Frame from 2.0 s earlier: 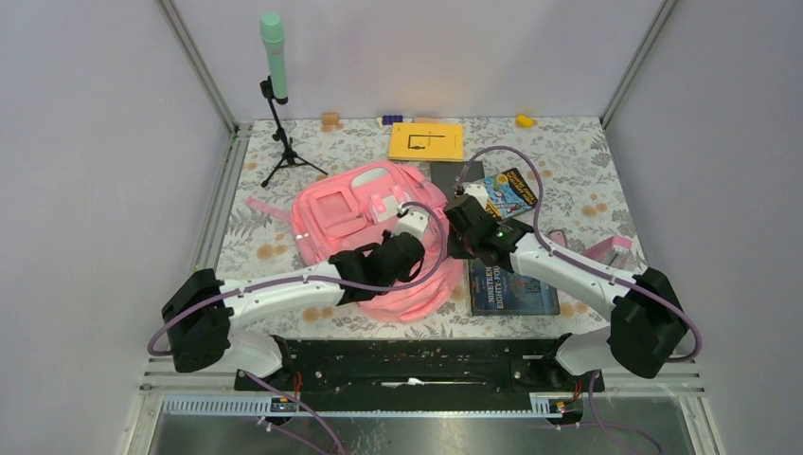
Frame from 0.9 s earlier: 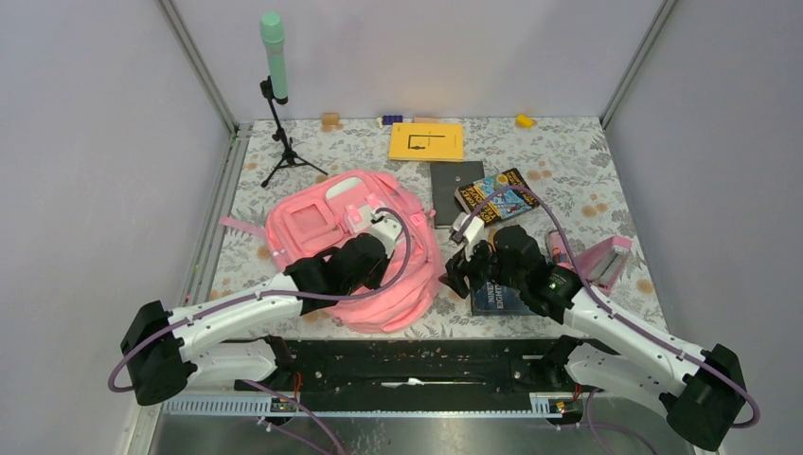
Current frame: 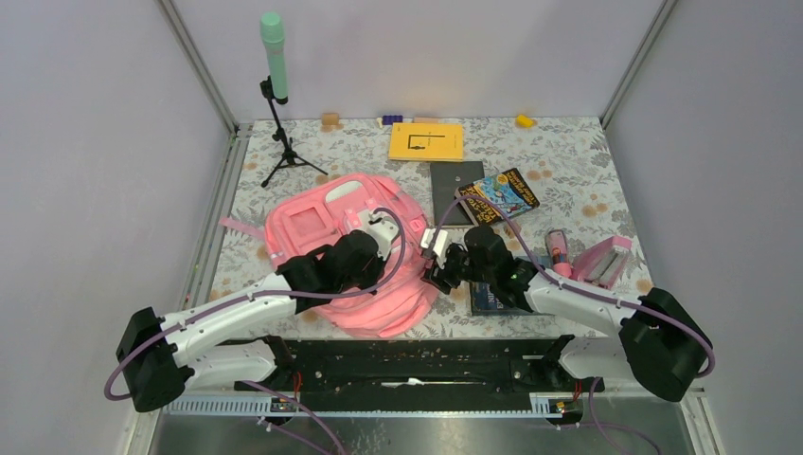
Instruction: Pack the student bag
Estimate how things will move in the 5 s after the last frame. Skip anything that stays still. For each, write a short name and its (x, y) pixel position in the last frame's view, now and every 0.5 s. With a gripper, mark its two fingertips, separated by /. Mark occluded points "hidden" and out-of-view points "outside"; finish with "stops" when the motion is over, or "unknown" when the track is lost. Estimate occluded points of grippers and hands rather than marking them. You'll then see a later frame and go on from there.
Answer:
pink backpack: (353, 254) (354, 254) (355, 254) (356, 253) (358, 252) (361, 250) (364, 249) (366, 248) (368, 247) stops
robot's left gripper: (381, 271)/(382, 272) (381, 271)/(382, 272) (383, 271)/(384, 272) (388, 266)/(390, 266) (394, 261)/(395, 262) (399, 258)/(400, 258) (406, 254)/(407, 254) (406, 252)/(407, 252) (409, 251)/(410, 251) (413, 253)/(414, 253) (418, 255)/(419, 256)
robot's right gripper: (421, 278)/(428, 258) (422, 268)/(423, 265) (425, 265)/(425, 265) (428, 264)/(428, 264) (421, 270)/(421, 270) (412, 281)/(412, 281) (392, 303)/(392, 303) (373, 308)/(373, 308) (366, 307)/(366, 307) stops

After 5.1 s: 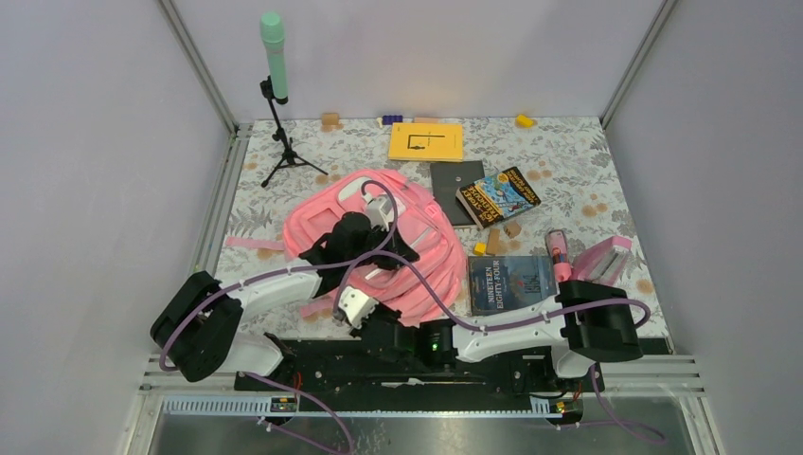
pink backpack: (374, 246) (368, 250) (361, 254) (356, 258) (353, 257) stops
small pink tube case: (558, 255) (559, 255) (559, 255) (560, 255) (560, 256) (561, 256) (560, 256) (560, 254) (559, 247) (542, 233) (470, 252)
robot's left gripper: (418, 255)/(419, 255) (411, 236)/(412, 236) (386, 244)/(387, 244) (366, 242)/(367, 243) (365, 243)/(366, 243) (364, 244)/(365, 245) (363, 246)/(364, 246) (363, 246)/(364, 247) (363, 246)/(364, 247) (361, 244)/(362, 245) (357, 243)/(358, 243)
robot's right gripper: (359, 309)/(361, 306) (338, 345)/(349, 317) (411, 269)/(435, 247) (488, 235)/(514, 232) (524, 242)/(550, 247) (546, 233)/(574, 241) (539, 240)/(564, 246) (542, 239)/(563, 243) (550, 225)/(572, 228) (528, 212)/(551, 212) (454, 233)/(472, 231)

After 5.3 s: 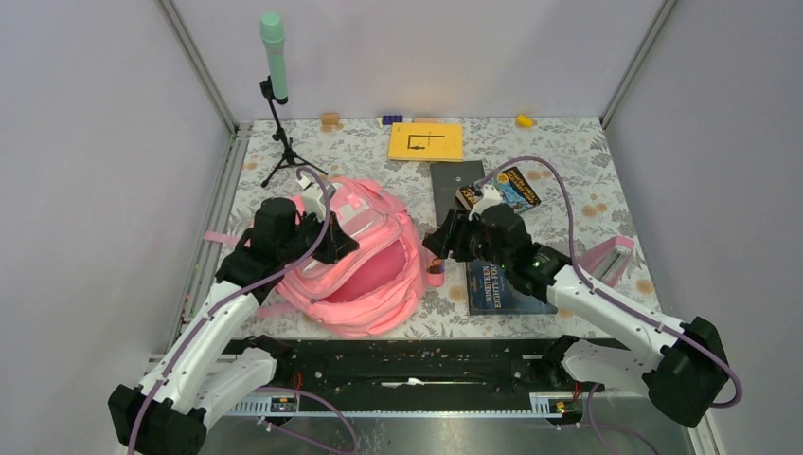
small pink tube case: (434, 261) (417, 269) (400, 276) (383, 284) (371, 274) (366, 268) hidden hidden hidden hidden hidden
robot's left gripper: (357, 243)/(358, 243) (358, 243)/(359, 243) (358, 243)/(359, 243) (360, 245)/(361, 245) (361, 239)/(362, 240) (361, 241)/(362, 241) (362, 243)/(363, 244) (363, 245)/(364, 245) (367, 253)/(368, 253) (385, 266)/(386, 266) (404, 253)/(408, 253)
robot's right gripper: (424, 241)/(441, 241) (406, 235)/(421, 239) (404, 266)/(420, 270) (374, 260)/(389, 266) (366, 243)/(378, 251) (361, 243)/(374, 251) (372, 245)/(393, 250) (389, 250)/(409, 251) (404, 271)/(425, 267) (411, 289)/(430, 287) (410, 291)/(429, 285)

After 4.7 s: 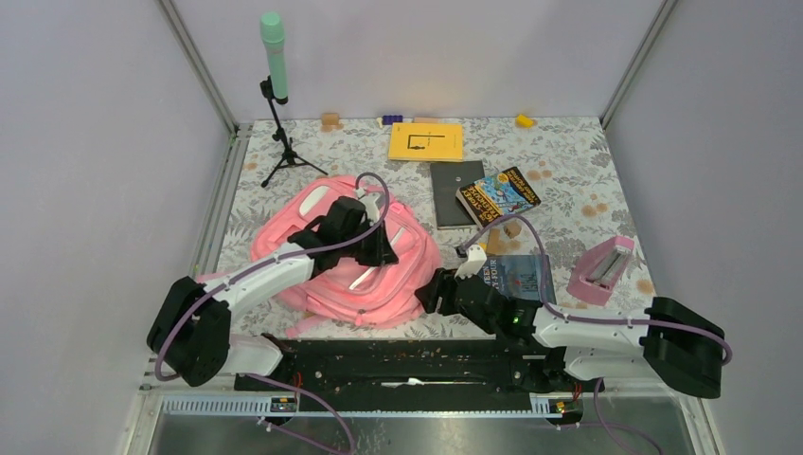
pink backpack: (346, 253) (353, 250) (361, 248) (361, 248) (362, 248) (365, 248) (368, 250) (369, 250) (367, 250) (364, 249) (360, 248)
robot's left gripper: (396, 260)/(398, 260) (390, 247)/(413, 249) (327, 224)/(363, 229) (312, 222)/(350, 227) (311, 222)/(349, 227) (312, 222)/(350, 228) (347, 238)/(375, 261) (373, 268)/(387, 294) (379, 290)/(386, 308) (377, 282)/(388, 306) (385, 291)/(385, 292)
robot's right gripper: (416, 291)/(434, 289) (395, 302)/(414, 293) (368, 327)/(388, 317) (366, 324)/(385, 315) (370, 315)/(381, 310) (383, 310)/(383, 310) (386, 301)/(386, 301) (398, 298)/(398, 298) stops

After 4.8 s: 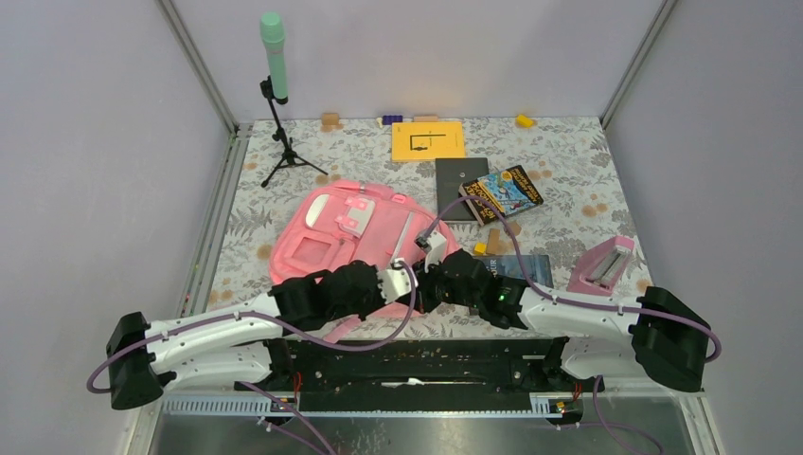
pink backpack: (363, 249) (355, 245) (352, 245) (353, 245) (354, 245) (354, 246) (356, 246) (361, 249) (369, 255) (377, 261) (383, 266)
robot's left gripper: (383, 291)/(384, 293) (379, 281)/(379, 283) (367, 278)/(370, 284) (395, 241)/(422, 269) (406, 242)/(432, 262) (390, 235)/(410, 245) (395, 231)/(417, 243) (416, 240)/(417, 241) (412, 257)/(413, 258) (412, 263)/(412, 265) (427, 276)/(428, 278)
robot's right gripper: (396, 296)/(396, 296) (415, 278)/(415, 278) (427, 249)/(427, 249) (429, 255)/(429, 255) (429, 254)/(429, 254) (429, 254)/(429, 254) (430, 255)/(430, 255) (435, 258)/(435, 258) (442, 253)/(442, 253) (448, 253)/(448, 253) (467, 268)/(467, 268)

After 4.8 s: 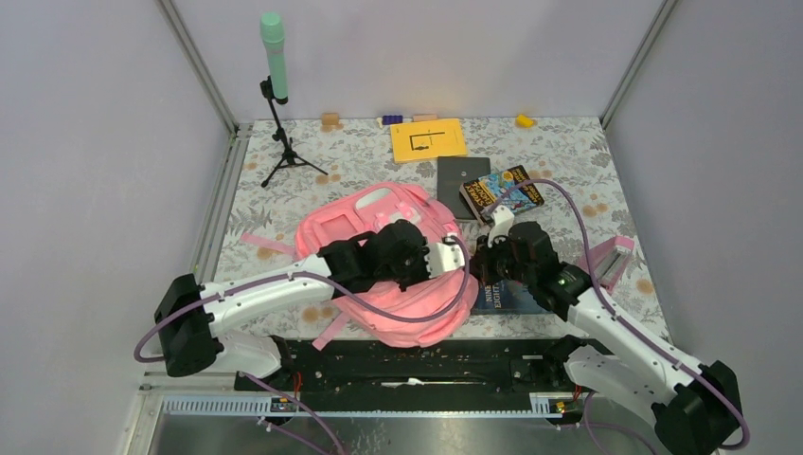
pink backpack: (386, 263) (375, 274) (375, 273) (376, 273) (376, 273) (375, 275) (373, 285) (370, 290) (364, 291) (355, 289) (339, 283)
robot's left gripper: (429, 270)/(429, 271) (411, 286)/(411, 287) (405, 267)/(423, 298) (421, 246)/(453, 266) (417, 253)/(447, 269) (431, 266)/(432, 267) (422, 283)/(423, 285) (412, 292)/(414, 294) (406, 298)/(407, 300) (399, 293)/(400, 295) (373, 270)/(374, 271)
robot's right gripper: (466, 265)/(466, 265) (454, 271)/(454, 271) (455, 266)/(455, 266) (456, 267)/(456, 267) (456, 267)/(456, 267) (453, 268)/(453, 268) (447, 277)/(447, 277) (438, 273)/(438, 273) (426, 259)/(426, 259) (417, 249)/(417, 249) (430, 235)/(444, 222)

